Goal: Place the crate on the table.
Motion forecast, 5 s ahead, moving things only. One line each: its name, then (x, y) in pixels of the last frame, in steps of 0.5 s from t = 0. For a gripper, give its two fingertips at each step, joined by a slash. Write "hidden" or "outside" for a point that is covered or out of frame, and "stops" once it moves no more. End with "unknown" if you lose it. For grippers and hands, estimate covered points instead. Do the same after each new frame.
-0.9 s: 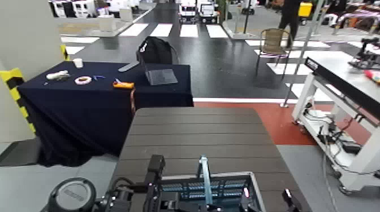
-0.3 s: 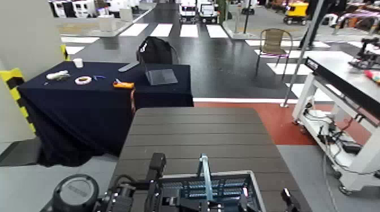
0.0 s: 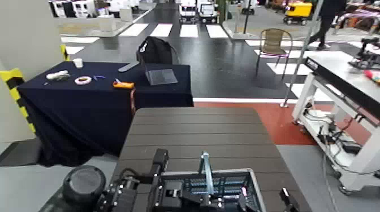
blue plastic crate with handle: (208, 205) (205, 186) (204, 171) (204, 162) (203, 153) (201, 151) (202, 153) (204, 159) (203, 165) stops
robot's left gripper: (223, 203)/(223, 203) (218, 180)/(218, 179) (216, 166)/(216, 165) (217, 156)/(218, 156) (216, 146)/(216, 145) (214, 142)/(214, 142) (215, 145)/(215, 145) (215, 149)/(215, 148) (213, 149)/(215, 146) (205, 150)/(212, 141) (193, 144)/(203, 135)
robot's right gripper: (243, 194)/(283, 193) (240, 193)/(279, 192) (238, 192)/(277, 191) (236, 192)/(275, 190) stops

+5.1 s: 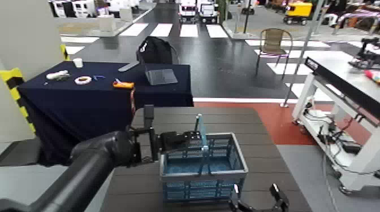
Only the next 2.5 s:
robot's left gripper: (190, 142)/(200, 135) (158, 132)/(174, 127) (127, 138)/(153, 136) (109, 157)/(141, 155) (105, 172)/(139, 169) (105, 173)/(140, 171)
robot's right gripper: (235, 191)/(274, 189) (236, 191)/(274, 189) (238, 191)/(277, 190) (241, 192)/(280, 192) stops

